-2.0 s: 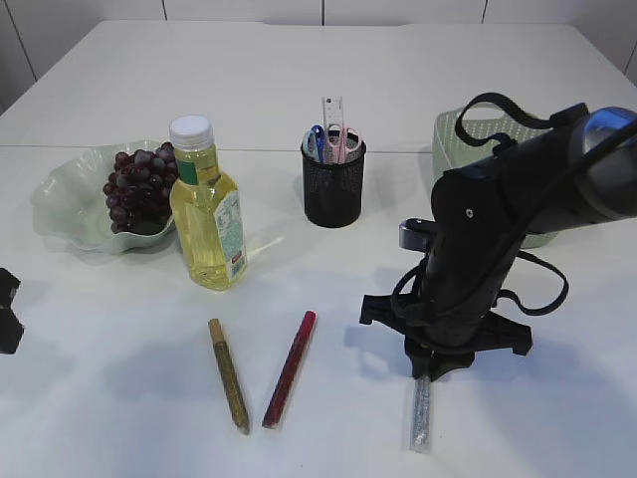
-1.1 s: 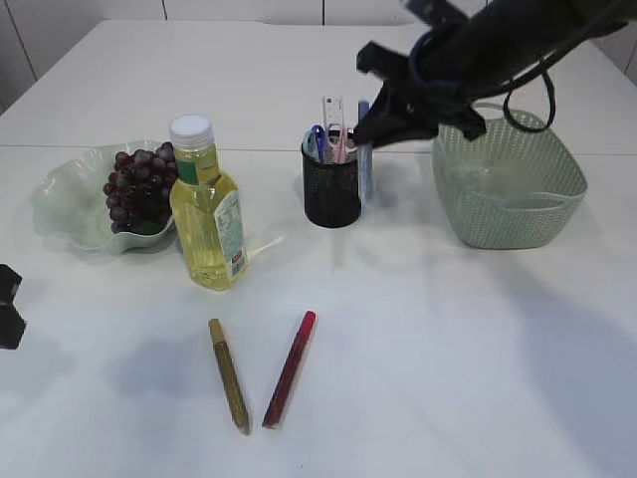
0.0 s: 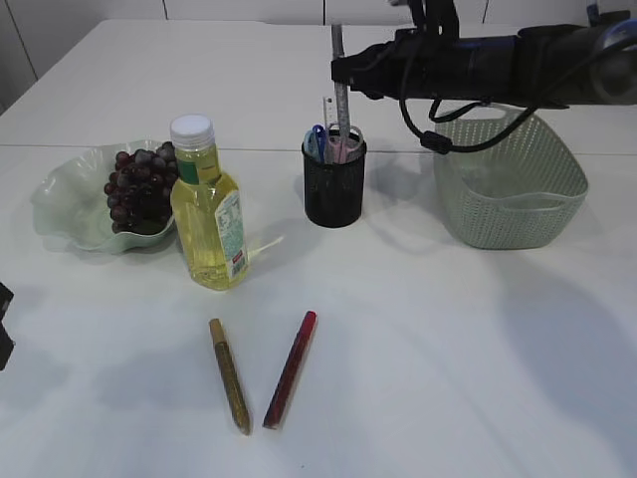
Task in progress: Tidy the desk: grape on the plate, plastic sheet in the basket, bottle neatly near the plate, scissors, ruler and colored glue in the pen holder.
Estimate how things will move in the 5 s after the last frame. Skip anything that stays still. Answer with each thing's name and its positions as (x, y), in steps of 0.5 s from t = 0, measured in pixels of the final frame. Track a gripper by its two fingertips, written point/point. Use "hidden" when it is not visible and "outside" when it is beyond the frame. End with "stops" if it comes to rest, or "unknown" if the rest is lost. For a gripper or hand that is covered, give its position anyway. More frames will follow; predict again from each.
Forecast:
silver glitter glue pen: (341, 88) (339, 96) (332, 154) (329, 171) (329, 171) hidden hidden hidden hidden hidden hidden
red glitter glue pen: (290, 369) (290, 369) (290, 369) (290, 369) (290, 369) (290, 369) (290, 369) (290, 369) (290, 369) (291, 342) (295, 280)
robot's left gripper: outside/(3, 356) outside/(3, 356) outside/(3, 356) outside/(6, 348) outside/(11, 340) outside/(18, 331) outside/(21, 324) stops
robot's right gripper: (336, 69)/(342, 67) (333, 77)/(340, 74) (326, 83)/(340, 79) (345, 44)/(362, 45) (335, 144)/(361, 143) (298, 218)/(328, 221) (293, 299)/(321, 302) (275, 324)/(307, 330) (283, 341)/(314, 346) (291, 344)/(307, 348) (289, 326)/(302, 328)

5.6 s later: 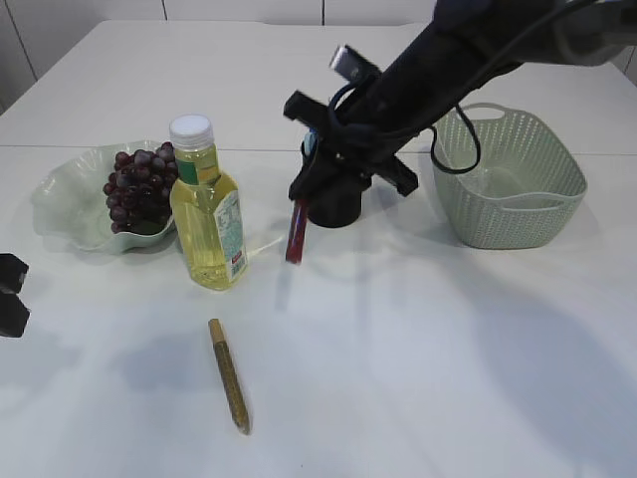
red glitter glue pen: (300, 210) (322, 114) (341, 66) (344, 85) (341, 145) (341, 172) stops
robot's left gripper: outside/(20, 324) outside/(20, 324) outside/(20, 328) outside/(15, 342) outside/(14, 343) outside/(12, 346) outside/(11, 348) outside/(5, 348) outside stops
robot's right gripper: (297, 182)/(308, 188) (333, 83)/(340, 87) (343, 38)/(350, 38) (341, 73)/(348, 72) (325, 85)/(343, 82) (339, 84)/(363, 89) (312, 121)/(350, 124) (212, 228)/(260, 219) (195, 326)/(241, 310) (181, 327)/(223, 312) (200, 358)/(239, 342)

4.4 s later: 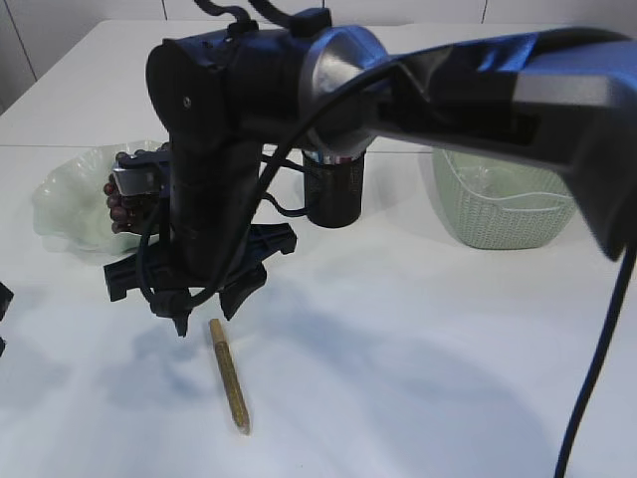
gold glitter glue pen: (229, 375) (229, 375) (229, 375) (230, 375) (233, 375) (257, 299) (284, 209) (311, 118) (343, 52) (341, 50) (339, 63)
robot's left gripper: outside outside outside/(0, 348) outside/(0, 347) outside/(0, 347) outside/(0, 347) outside/(2, 345) outside/(5, 349) stops
robot's right gripper: (179, 322)/(222, 308) (197, 356)/(236, 340) (206, 363)/(244, 347) (212, 371)/(248, 356) (223, 370)/(237, 364) (207, 323)/(220, 317) (238, 206)/(251, 205) (304, 101)/(316, 105) (338, 29)/(346, 36) (337, 36)/(341, 40) (334, 39)/(338, 40)

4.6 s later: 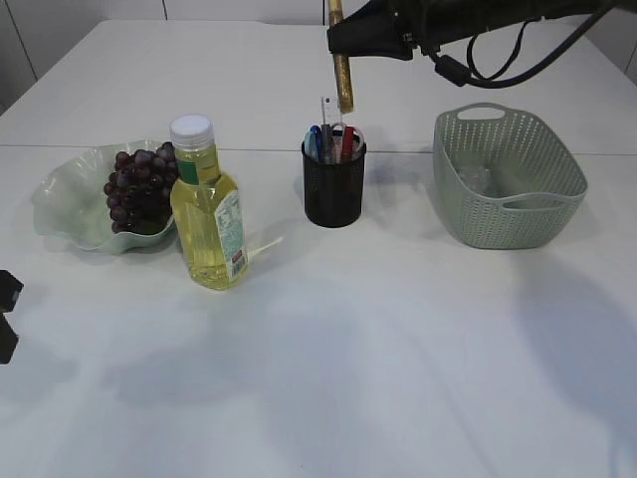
gold glitter glue pen: (340, 51) (339, 65) (337, 79) (328, 151) (324, 171) stops
robot's left gripper: outside/(9, 350) outside/(9, 350) outside/(9, 350) outside/(9, 350) outside/(7, 355) outside/(3, 361) outside/(1, 364) outside outside outside outside
robot's right gripper: (337, 37)/(342, 40) (333, 45)/(338, 46) (332, 72)/(337, 71) (331, 87)/(341, 83) (369, 97)/(384, 98) (486, 76)/(511, 76) (590, 106)/(622, 102) outside outside stops

